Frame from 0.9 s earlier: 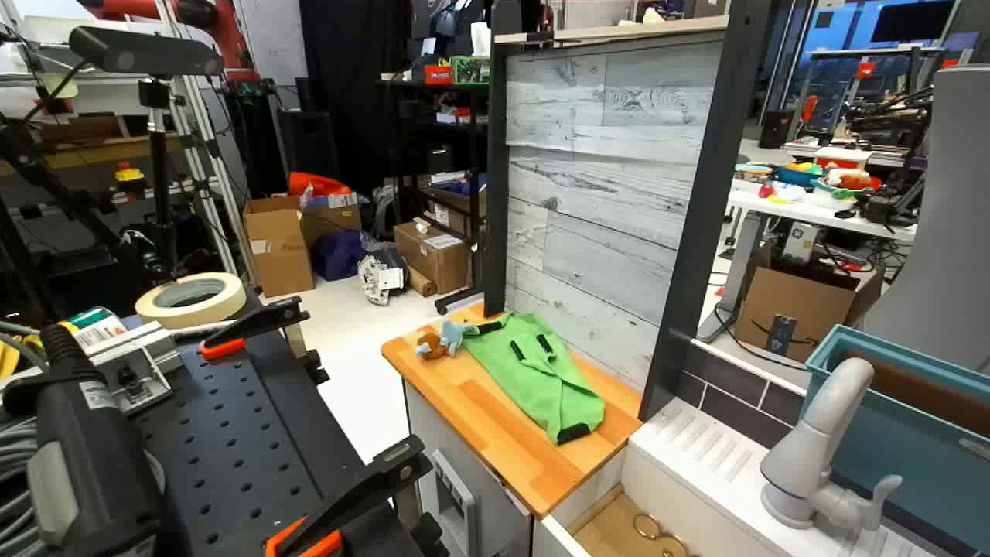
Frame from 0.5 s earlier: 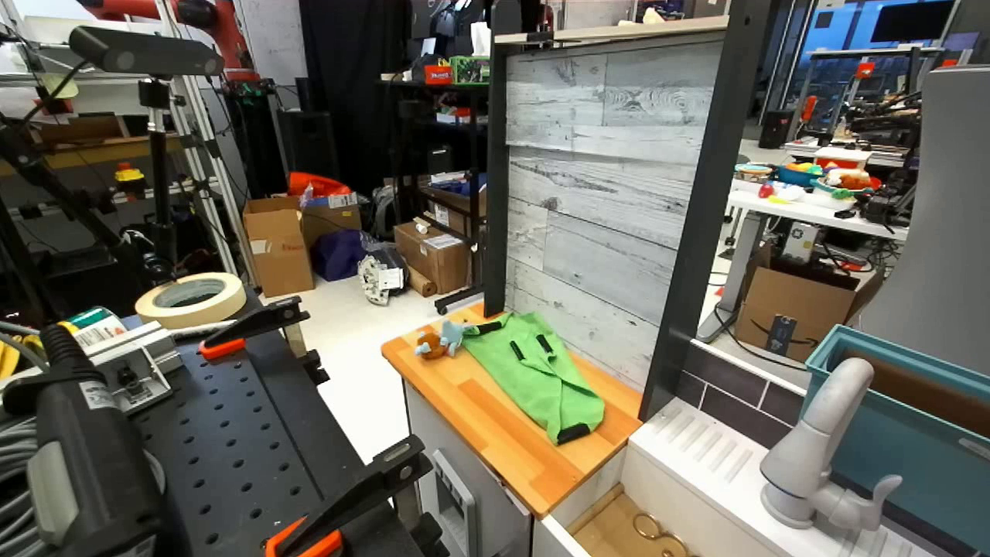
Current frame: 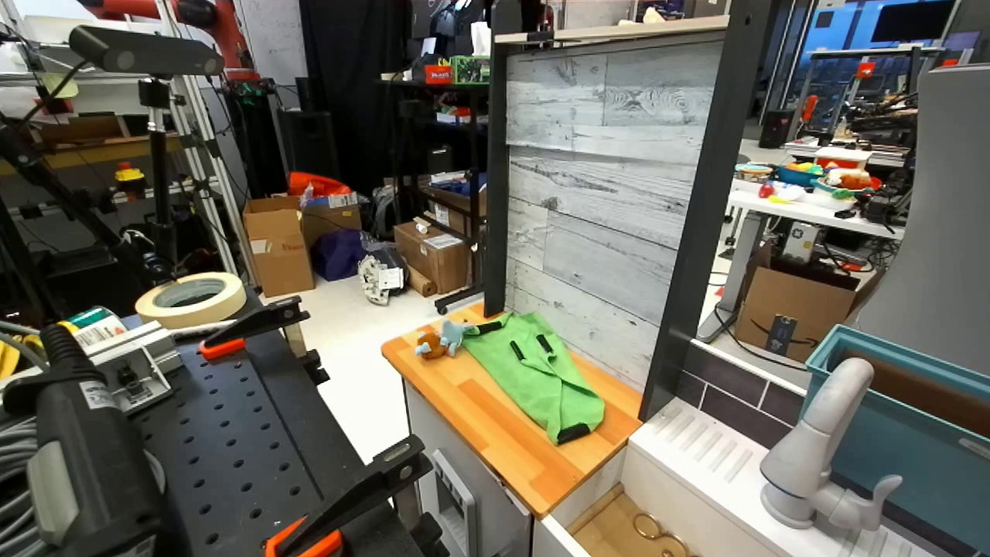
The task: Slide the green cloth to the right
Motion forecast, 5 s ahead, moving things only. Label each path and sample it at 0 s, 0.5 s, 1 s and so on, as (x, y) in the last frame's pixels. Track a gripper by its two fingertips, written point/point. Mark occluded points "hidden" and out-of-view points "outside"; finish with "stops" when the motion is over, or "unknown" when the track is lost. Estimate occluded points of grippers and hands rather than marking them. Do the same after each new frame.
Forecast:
green cloth: (535, 373) (535, 373) (535, 373) (535, 373) (535, 373) (535, 373) (535, 373) (535, 373) (535, 374) (544, 390) (555, 408)
gripper: outside (359, 106)/(327, 99) (482, 237)/(448, 212) (492, 240)/(458, 215) (520, 249)/(491, 223) (543, 326)/(518, 299) (542, 351)/(518, 327) (541, 364)/(516, 339) (529, 381)/(504, 355) (528, 392)/(502, 366) (537, 412)/(508, 383)

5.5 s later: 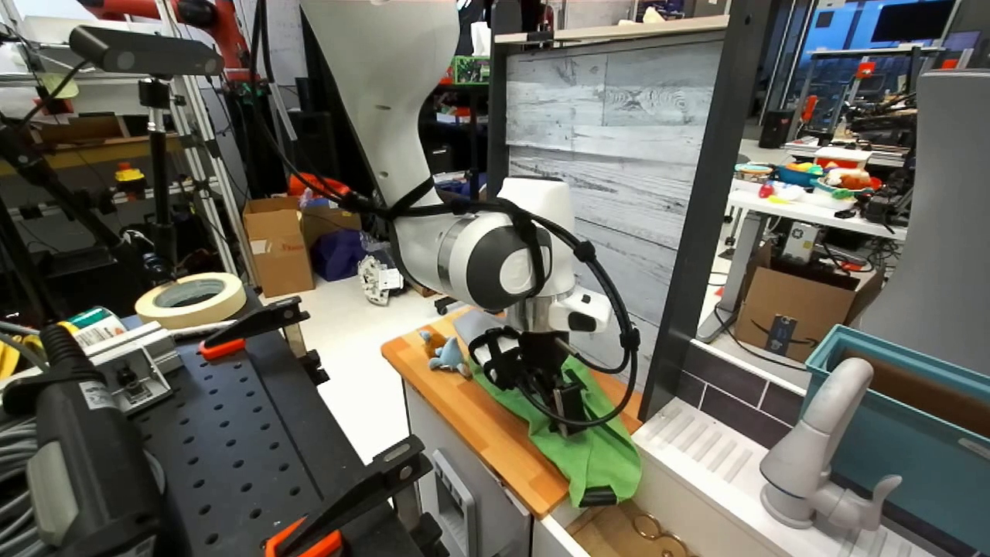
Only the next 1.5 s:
green cloth: (565, 425) (564, 445) (560, 452) (560, 452)
gripper: (557, 441)/(526, 406) (558, 464)/(527, 424) (551, 471)/(520, 428) (570, 447)/(540, 402)

